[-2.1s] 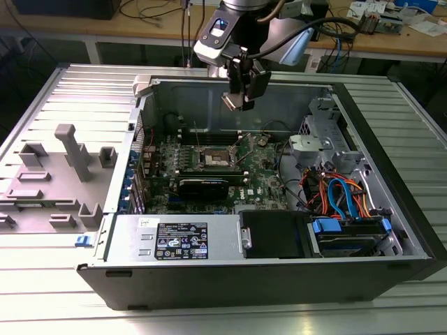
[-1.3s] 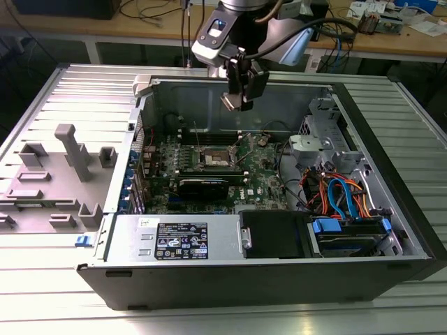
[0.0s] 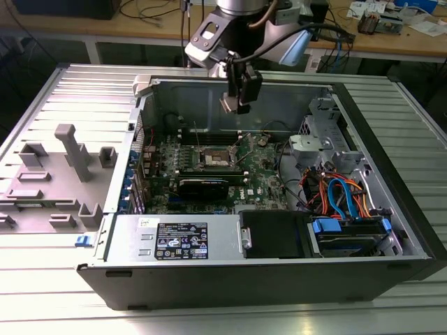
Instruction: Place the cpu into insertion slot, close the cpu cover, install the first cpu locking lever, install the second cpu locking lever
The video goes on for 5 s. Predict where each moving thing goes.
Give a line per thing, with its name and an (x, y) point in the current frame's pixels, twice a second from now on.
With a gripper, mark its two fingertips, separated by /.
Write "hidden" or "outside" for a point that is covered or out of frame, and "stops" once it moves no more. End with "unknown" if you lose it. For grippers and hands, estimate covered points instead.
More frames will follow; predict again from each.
silver CPU chip: (232, 103) (231, 105) (230, 106) (230, 107) (229, 108) (229, 108) (228, 110) (228, 113) (227, 115) (227, 119) (227, 122)
gripper: (241, 111)/(234, 97) (240, 112)/(233, 98) (239, 114)/(234, 99) (238, 115)/(233, 100) (237, 116)/(232, 102) (236, 117)/(232, 103) (236, 117)/(232, 103) (236, 118)/(232, 103) (236, 122)/(231, 107) (234, 127)/(230, 113) (232, 132)/(230, 117)

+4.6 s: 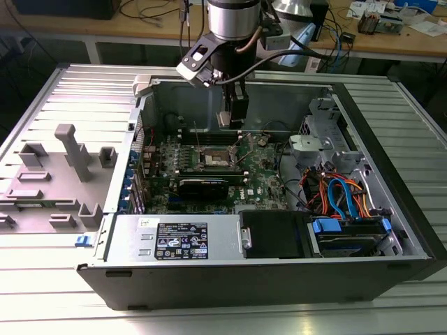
silver CPU chip: (227, 119) (226, 123) (226, 124) (226, 124) (226, 124) (225, 125) (225, 125) (225, 125) (225, 125) (224, 126) (222, 130)
gripper: (234, 128)/(230, 113) (232, 132)/(230, 118) (232, 132)/(230, 118) (232, 132)/(230, 118) (231, 133)/(229, 118) (230, 133)/(228, 118) (230, 133)/(228, 118) (230, 133)/(228, 118) (230, 132)/(228, 118) (229, 134)/(227, 119) (227, 138)/(225, 123)

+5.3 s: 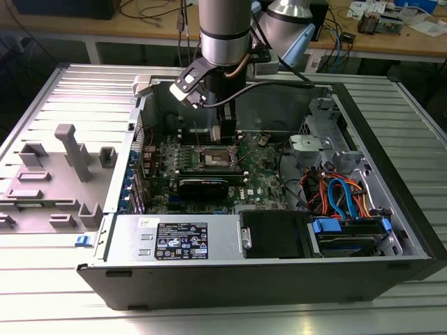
silver CPU chip: (221, 133) (221, 133) (220, 134) (220, 137) (219, 139) (218, 141) (218, 143) (218, 144) (217, 144) (217, 147) (217, 150)
gripper: (225, 141)/(223, 127) (225, 142)/(223, 127) (225, 142)/(223, 127) (225, 142)/(223, 127) (225, 145)/(223, 131) (224, 148)/(223, 134) (221, 153)/(220, 139) (221, 153)/(220, 139) (221, 153)/(220, 139) (221, 153)/(220, 139) (220, 159)/(220, 144)

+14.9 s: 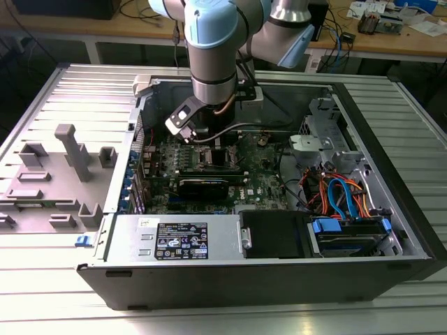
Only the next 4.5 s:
gripper: (219, 166)/(218, 149) (219, 166)/(218, 149) (219, 166)/(218, 149) (219, 164)/(218, 147) (218, 160)/(217, 144) (218, 156)/(218, 149) stops

